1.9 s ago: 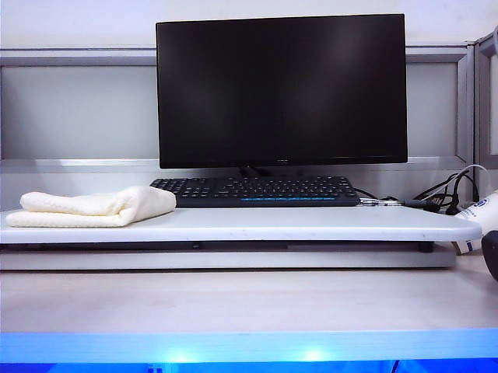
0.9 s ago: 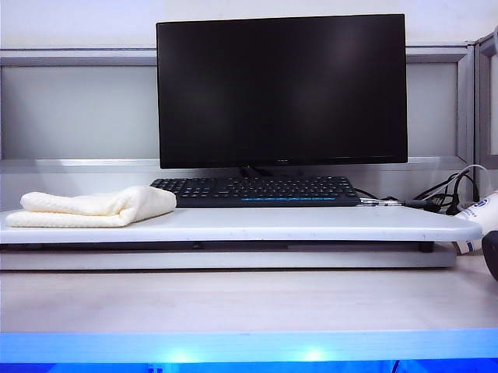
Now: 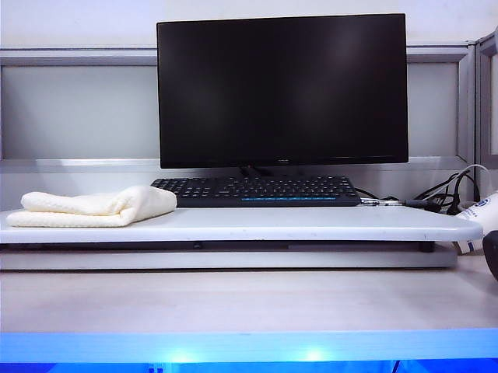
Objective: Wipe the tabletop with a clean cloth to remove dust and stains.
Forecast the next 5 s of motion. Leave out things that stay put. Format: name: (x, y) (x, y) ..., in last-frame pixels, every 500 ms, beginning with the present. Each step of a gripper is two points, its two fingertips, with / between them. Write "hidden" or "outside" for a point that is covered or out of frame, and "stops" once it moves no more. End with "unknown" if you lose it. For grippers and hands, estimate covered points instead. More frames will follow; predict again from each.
folded cream cloth: (94, 207) (94, 207) (94, 207) (94, 207) (94, 207) (96, 207) (109, 205) (141, 204) (247, 204) (336, 205) (341, 205)
robot's right gripper: outside outside/(471, 28) (225, 10)/(276, 65) (135, 105)/(184, 141) (110, 155)/(159, 187) (99, 198)/(133, 217) (136, 211)/(140, 212) (166, 219)/(170, 220) (253, 222)/(256, 224) (367, 225)/(370, 227) (370, 223)/(374, 225)

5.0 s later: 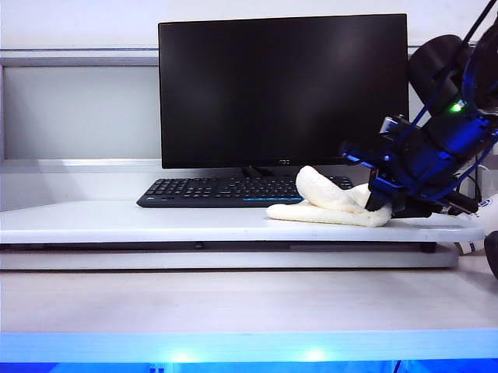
folded cream cloth: (342, 205) (243, 204) (142, 205) (71, 206) (74, 206) (128, 205) (212, 205) (313, 204) (366, 204) (355, 204) (286, 204)
robot's right gripper: (370, 223)/(374, 225) (264, 220)/(268, 222) (131, 220)/(135, 221) (90, 219)/(94, 221) (100, 221)/(104, 223) (132, 225)/(135, 227) (239, 225)/(243, 227) (352, 227)/(355, 229) (400, 226)/(404, 228) (378, 225)/(382, 227) (301, 221)/(305, 223)

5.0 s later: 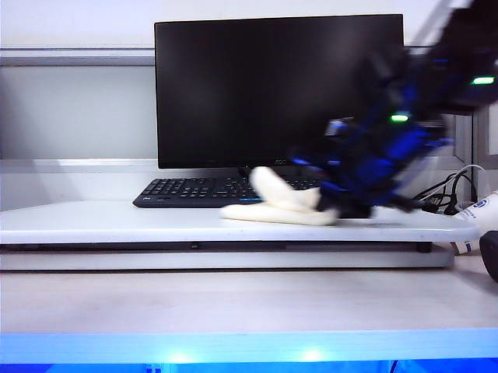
folded cream cloth: (294, 204) (194, 204) (98, 205) (94, 206) stops
robot's right gripper: (309, 222)/(312, 223) (204, 220)/(207, 222) (116, 221)/(119, 223) (90, 200)/(129, 223) (153, 114)/(195, 138) (266, 79)/(297, 91) (373, 42)/(400, 49) (454, 61)/(455, 62) outside outside outside

